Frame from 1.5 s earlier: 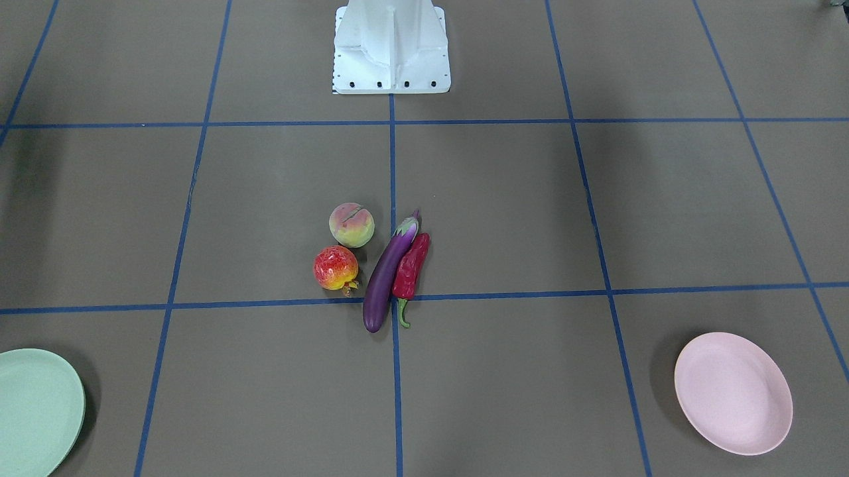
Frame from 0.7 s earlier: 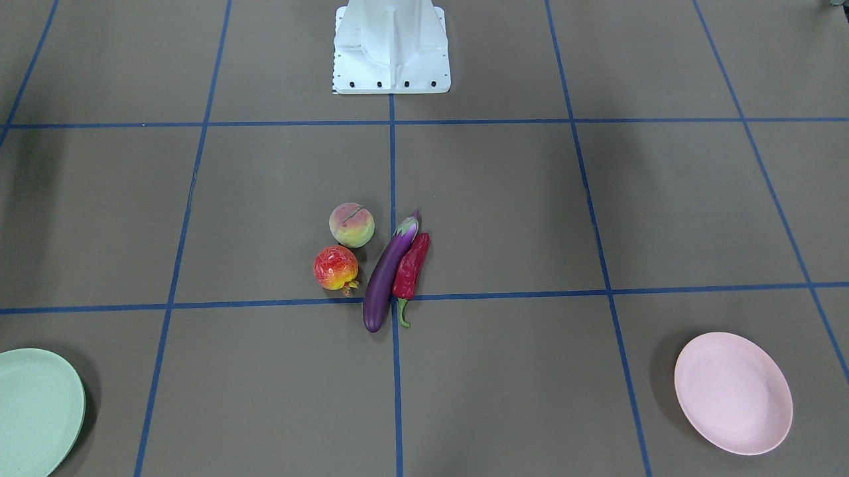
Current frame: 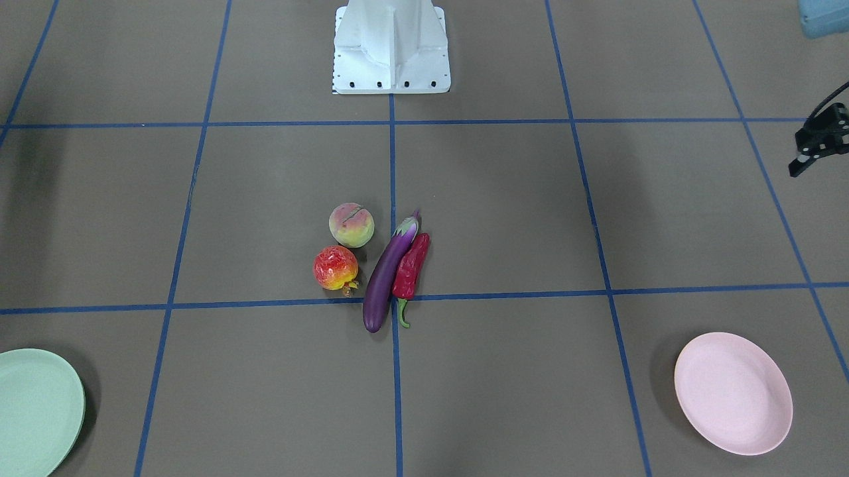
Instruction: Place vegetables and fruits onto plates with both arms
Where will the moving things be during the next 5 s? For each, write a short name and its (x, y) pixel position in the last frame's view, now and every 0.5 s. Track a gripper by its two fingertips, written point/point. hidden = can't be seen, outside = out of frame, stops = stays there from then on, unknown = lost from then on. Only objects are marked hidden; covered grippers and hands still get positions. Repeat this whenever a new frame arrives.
robot's left gripper: outside/(795, 174) (710, 199)/(651, 180) (548, 222)/(495, 211) (474, 260)/(423, 256) (448, 277)/(403, 275) (444, 283)/(400, 280) (434, 276)/(391, 273) (433, 277)/(391, 274) (429, 279)/(397, 277) (430, 280)/(399, 278) (430, 282)/(403, 280)

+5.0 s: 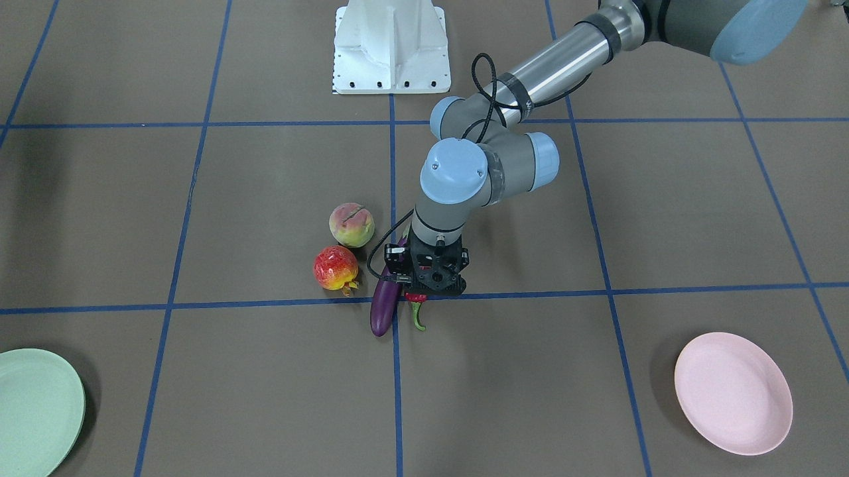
red chili pepper: (419, 276) (420, 276) (422, 276) (422, 276) (423, 277) (461, 297) (534, 334) (653, 361) (725, 384) (760, 404) (778, 415)
robot's left gripper: (430, 282)/(403, 280) (433, 284)/(406, 283) (432, 282)/(403, 280) (432, 281)/(403, 279) (428, 280)/(407, 279) (446, 300)/(428, 300) (531, 335)/(511, 335) (649, 364)/(629, 365) (751, 391)/(728, 393) (789, 415)/(766, 418) (777, 418)/(755, 420)
robot's right gripper: outside outside outside outside outside outside outside (112, 233)/(55, 235) (225, 230)/(172, 230) (286, 228)/(235, 226) (320, 224)/(271, 220)

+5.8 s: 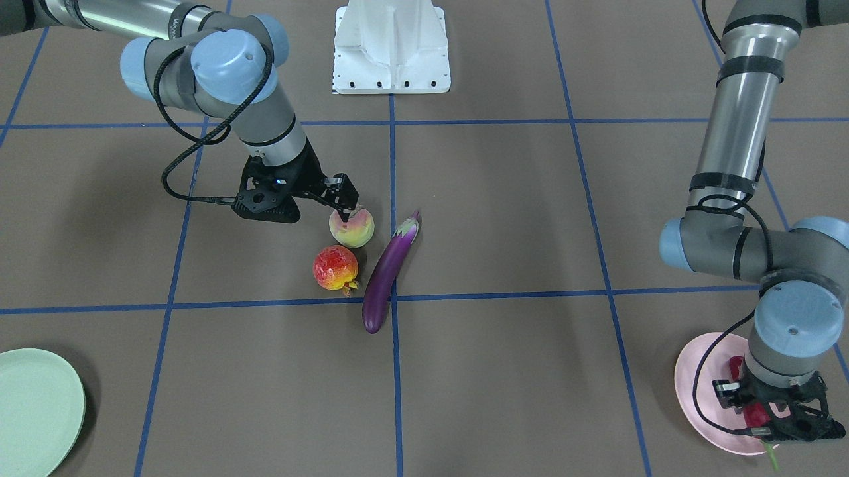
pink-green peach: (352, 225) (352, 225) (352, 225) (352, 225) (351, 226) (345, 228) (321, 234) (276, 230) (189, 259) (100, 290) (10, 321)
red pomegranate: (336, 269) (336, 269) (336, 269) (336, 269) (336, 269) (334, 272) (327, 288) (325, 299) stops
robot's left gripper: (771, 409)/(742, 410) (801, 410)/(739, 412) (809, 412)/(746, 414) (814, 414)/(750, 416) (796, 411)/(734, 412) (765, 404)/(707, 407) (653, 376)/(601, 380) (546, 322)/(497, 324) (441, 271)/(392, 265) (413, 263)/(366, 255) (407, 266)/(361, 257)
robot's right gripper: (347, 218)/(299, 214) (365, 224)/(317, 219) (373, 227)/(327, 222) (376, 228)/(330, 223) (376, 227)/(330, 222) (369, 232)/(328, 227) (342, 234)/(298, 227) (299, 230)/(253, 221) (195, 256)/(142, 250) (86, 289)/(22, 291) (29, 317)/outside

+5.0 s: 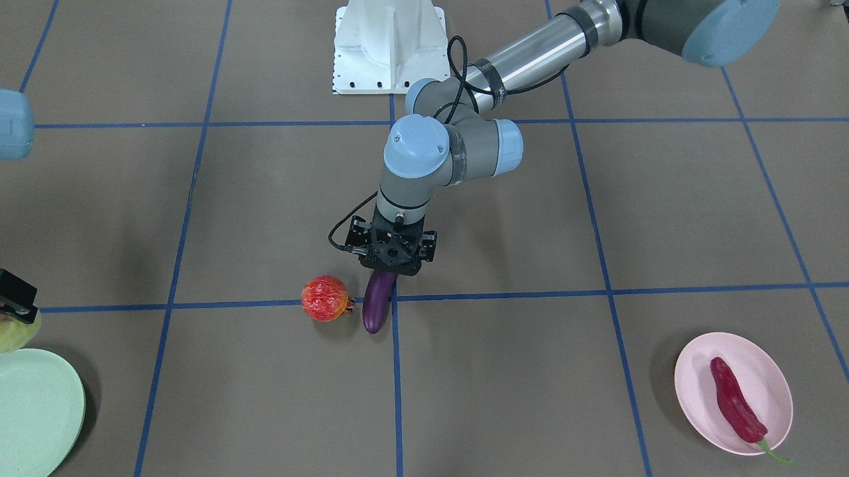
purple eggplant: (387, 273) (384, 272) (381, 271) (414, 299) (458, 336) (596, 361) (744, 385) (776, 400) (755, 410) (738, 416) (726, 417)
pink-green peach: (8, 322) hidden hidden hidden hidden hidden (26, 379) stops
robot's left gripper: (407, 266)/(361, 257) (406, 267)/(364, 259) (398, 264)/(367, 258) (397, 273)/(378, 269) (456, 307)/(434, 306) (599, 353)/(573, 351) (756, 377)/(728, 372) (793, 384)/(767, 380) (767, 408)/(742, 405) (736, 408)/(713, 406) (749, 409)/(704, 404)
robot's right gripper: (29, 318)/outside (4, 347)/outside outside outside outside (23, 375)/outside (39, 374)/outside (60, 371)/outside (81, 354)/(18, 365) (136, 338)/(77, 345) (221, 311)/(167, 313)

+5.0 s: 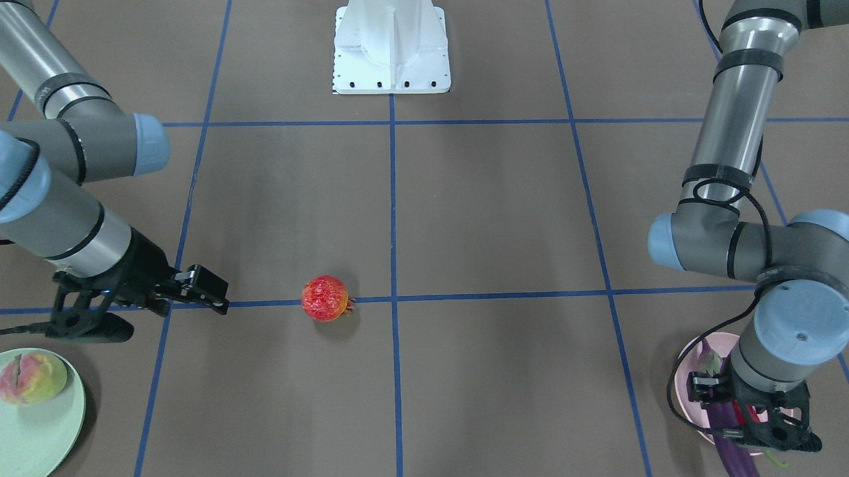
robot's left gripper: (750, 409)/(704, 404) (779, 411)/(713, 406) (778, 398)/(711, 394) (777, 394)/(711, 390) stops
robot's right gripper: (224, 310)/(170, 312) (309, 287)/(254, 288) (353, 273)/(298, 275) (352, 275)/(297, 277) (345, 284)/(291, 285) (346, 288)/(292, 290) (349, 292)/(295, 296) (347, 297)/(294, 301) stops

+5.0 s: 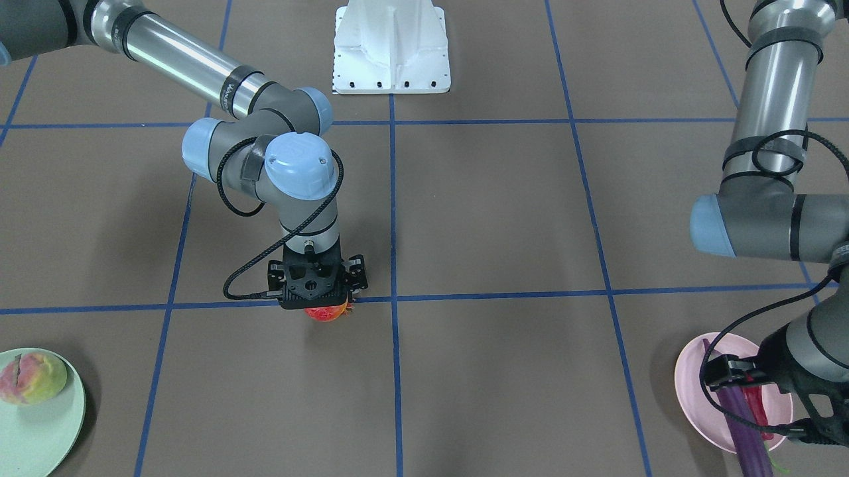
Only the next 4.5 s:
red pomegranate: (325, 299) (329, 299) (332, 299) (281, 312) (198, 329) (72, 351) (0, 363) hidden hidden (0, 439)
robot's left gripper: (776, 388)/(712, 385) (776, 388)/(712, 385) (774, 389)/(710, 387) (728, 378)/(666, 378) (683, 343)/(624, 343) (690, 312)/(632, 309) (694, 302)/(636, 297) (713, 295)/(653, 287) stops
robot's right gripper: (349, 300)/(297, 304) (346, 304)/(305, 307) (353, 302)/(312, 306) (324, 314)/(278, 317) (224, 330)/(172, 335) (78, 348)/(19, 361) outside outside outside outside

